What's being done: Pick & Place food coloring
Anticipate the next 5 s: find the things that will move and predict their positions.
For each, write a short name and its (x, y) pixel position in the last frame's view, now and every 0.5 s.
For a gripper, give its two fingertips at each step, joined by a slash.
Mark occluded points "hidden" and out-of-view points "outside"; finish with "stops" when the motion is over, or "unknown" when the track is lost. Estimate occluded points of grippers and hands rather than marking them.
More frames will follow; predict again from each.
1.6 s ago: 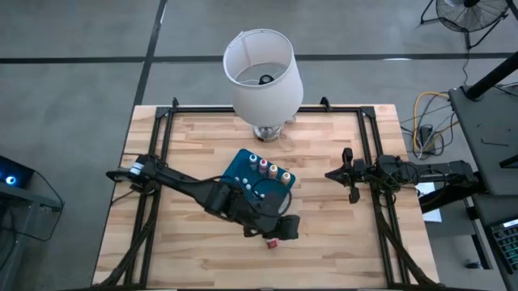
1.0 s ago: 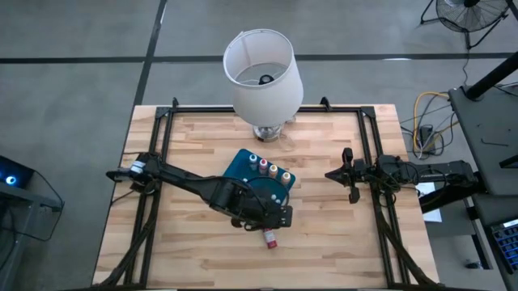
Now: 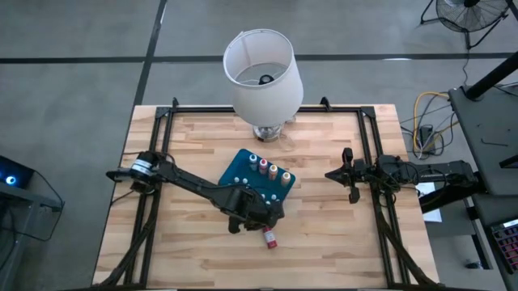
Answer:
robot's left gripper: (266, 222)/(272, 220) (262, 225)/(268, 222) (261, 225)/(267, 223) (263, 224)/(269, 222) (269, 225)/(275, 222) (269, 225)/(275, 223) (269, 225)/(275, 222) (269, 231)/(275, 229) (280, 230)/(281, 230) (289, 228)/(289, 228) (286, 230)/(286, 230)

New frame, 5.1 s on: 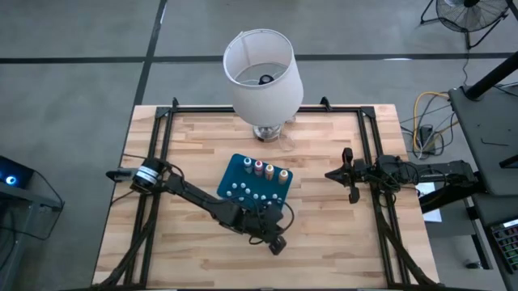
red food coloring bottle: hidden hidden hidden (274, 238) hidden hidden hidden (256, 242) stops
robot's left gripper: (285, 230)/(285, 230) (279, 233)/(279, 233) (283, 232)/(283, 232) (283, 234)/(283, 234) (271, 240)/(271, 240) (276, 236)/(276, 236) (268, 231)/(268, 231) (255, 226)/(255, 226) (251, 224)/(251, 224) (257, 217)/(257, 217) (262, 223)/(262, 223)

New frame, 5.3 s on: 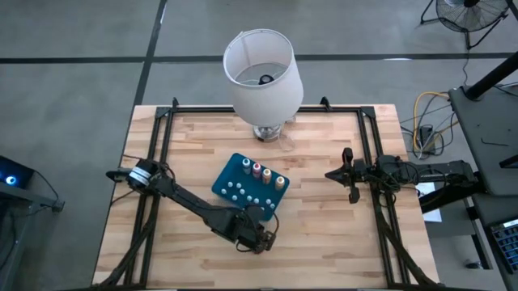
robot's left gripper: (265, 230)/(265, 230) (265, 244)/(265, 244) (261, 244)/(261, 244) (251, 243)/(251, 243) (247, 242)/(247, 242) (249, 235)/(249, 235) (249, 239)/(254, 247) (253, 231)/(257, 240) (255, 226)/(259, 236) stops

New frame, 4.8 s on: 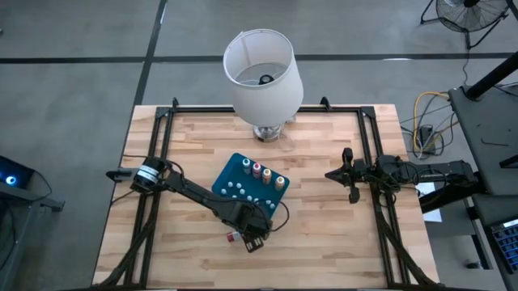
red food coloring bottle: (238, 234) (238, 234) (237, 235) (236, 236) (235, 238) (233, 241) hidden (221, 238) (220, 237) stops
robot's left gripper: (252, 224)/(255, 233) (252, 226)/(255, 234) (252, 226)/(255, 234) (252, 228)/(254, 232) (251, 228)/(253, 232) (246, 231)/(247, 237) (232, 233)/(231, 239) (227, 234)/(227, 241) (232, 247)/(230, 254) (216, 239)/(214, 245) (221, 229)/(219, 235)

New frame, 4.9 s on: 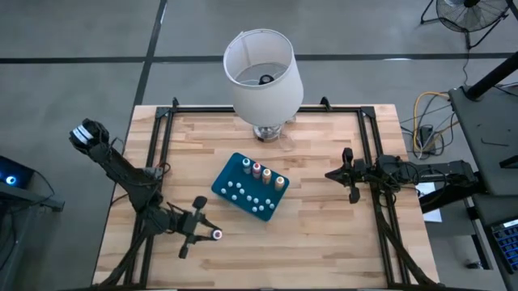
red food coloring bottle: (217, 234) (227, 229) (237, 224) (245, 229) (258, 231) (274, 234) (279, 232) (280, 234) (277, 243) (273, 257) (276, 264)
robot's left gripper: (219, 231)/(218, 237) (229, 218)/(227, 224) (239, 220)/(238, 226) (248, 225)/(247, 231) (262, 226)/(261, 232) (277, 230)/(276, 236) (283, 228)/(282, 233) (283, 233)/(282, 238) (282, 238)/(281, 243) (276, 256)/(274, 262) (280, 263)/(277, 269)

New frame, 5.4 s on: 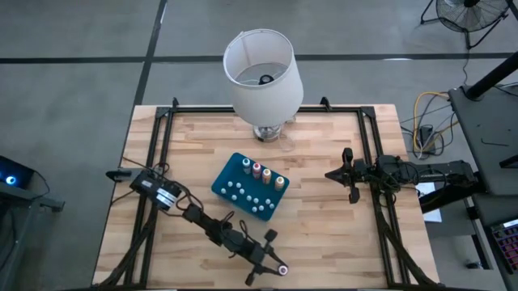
robot's left gripper: (286, 269)/(284, 274) (290, 265)/(288, 272) (291, 260)/(287, 271) (287, 253)/(283, 265) (288, 252)/(282, 263) (289, 252)/(283, 263) (290, 254)/(284, 265) (291, 258)/(284, 268) (291, 262)/(285, 272) stops

